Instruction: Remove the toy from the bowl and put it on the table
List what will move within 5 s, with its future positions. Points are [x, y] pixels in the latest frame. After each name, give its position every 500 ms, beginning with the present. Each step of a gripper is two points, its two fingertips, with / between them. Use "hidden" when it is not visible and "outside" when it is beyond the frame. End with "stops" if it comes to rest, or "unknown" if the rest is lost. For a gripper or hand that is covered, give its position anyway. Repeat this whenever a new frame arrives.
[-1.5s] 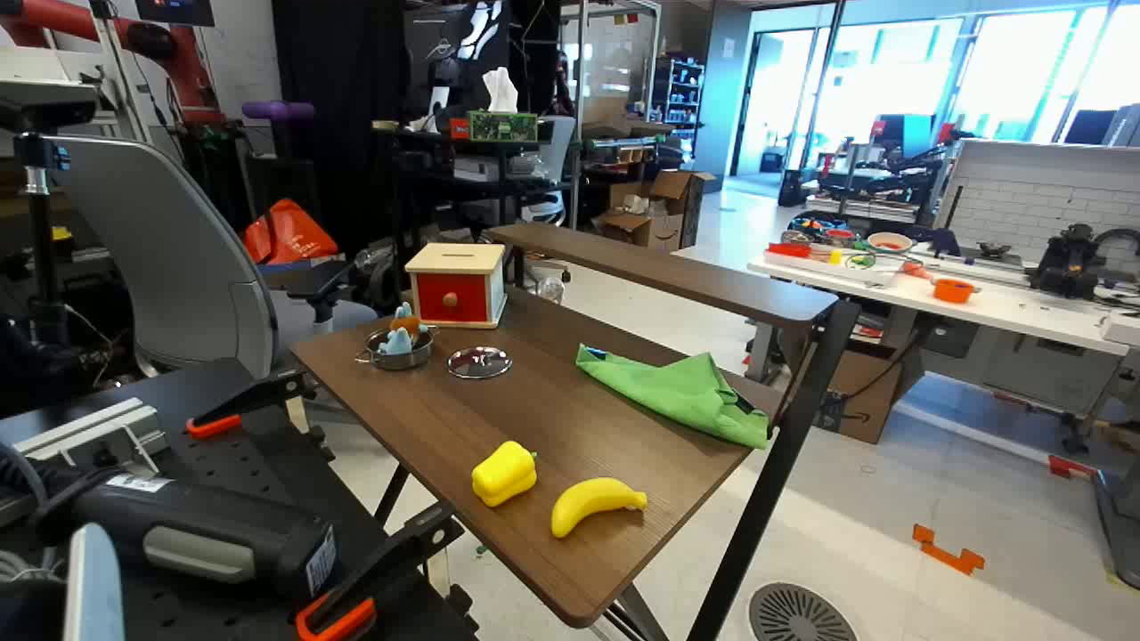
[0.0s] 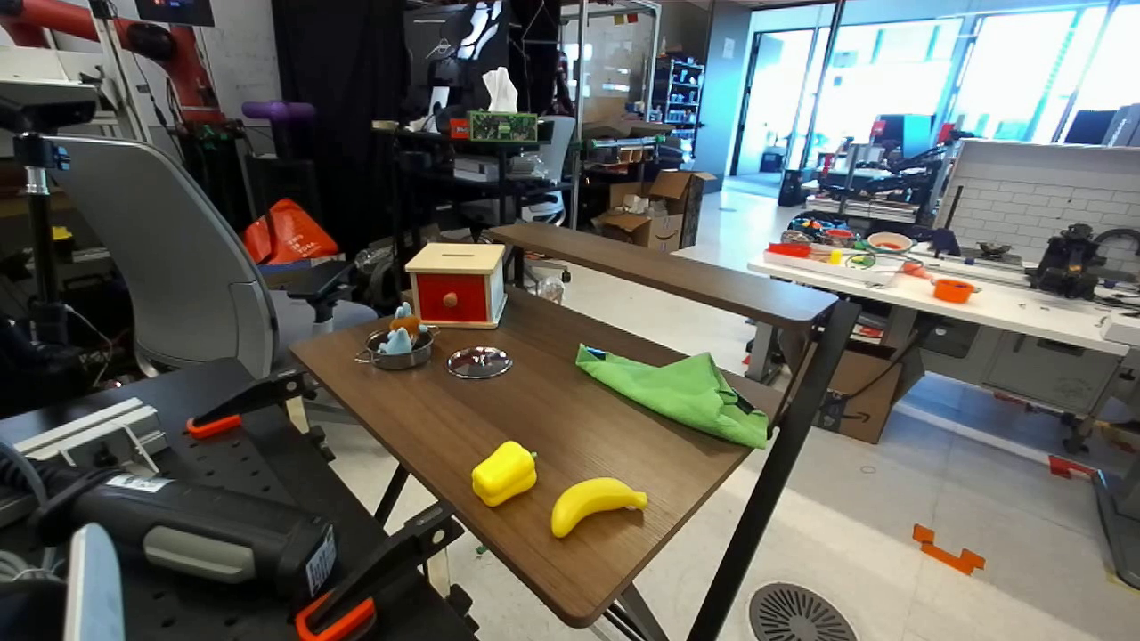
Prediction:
blue and orange plush toy: [403, 335] [403, 335] [403, 335] [403, 335] [403, 335] [403, 335] [402, 335] [402, 335] [401, 335] [411, 318] [433, 297]
gripper: outside [306, 45]/[255, 48] [383, 157]/[335, 157] [390, 243]/[340, 239] [393, 301]/[343, 295] [405, 318]/[356, 313] [420, 320]/[373, 315] [418, 324]/[386, 321] [408, 326]/[403, 326] [408, 323]/[405, 323] [438, 277]/[435, 277]

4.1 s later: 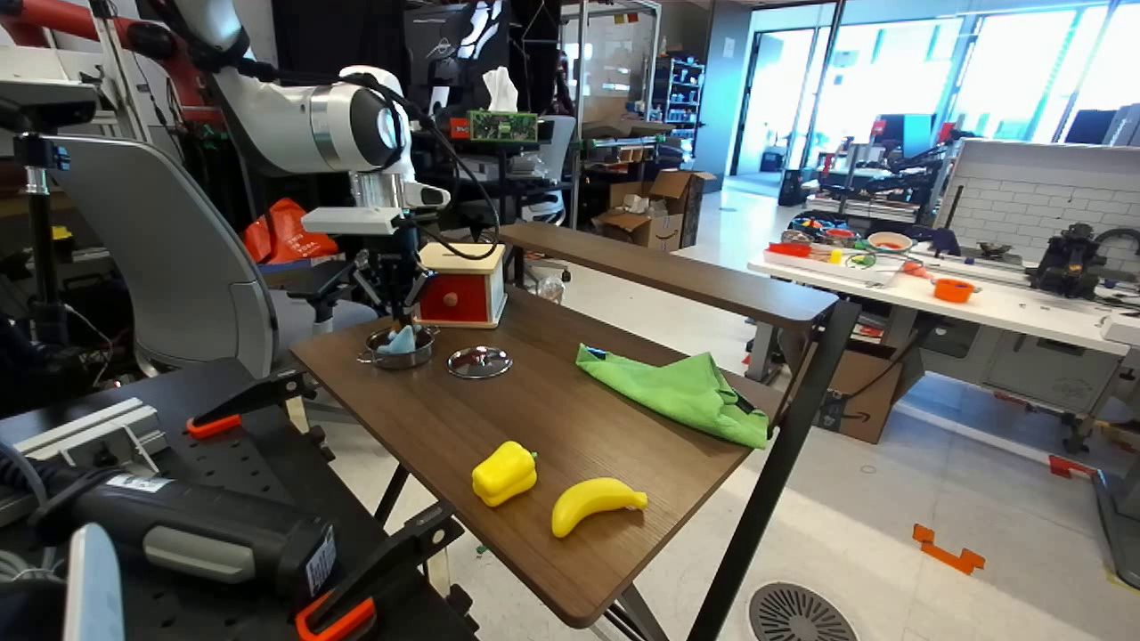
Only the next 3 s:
blue and orange plush toy: [401, 335] [415, 311] [451, 297] [513, 299] [514, 351] [519, 384] [522, 388]
gripper: [407, 326]/[404, 326] [411, 314]/[408, 314] [456, 267]/[453, 266] [523, 283]/[520, 283] [521, 336]/[518, 335] [529, 374]/[522, 372] [543, 352]/[514, 342]

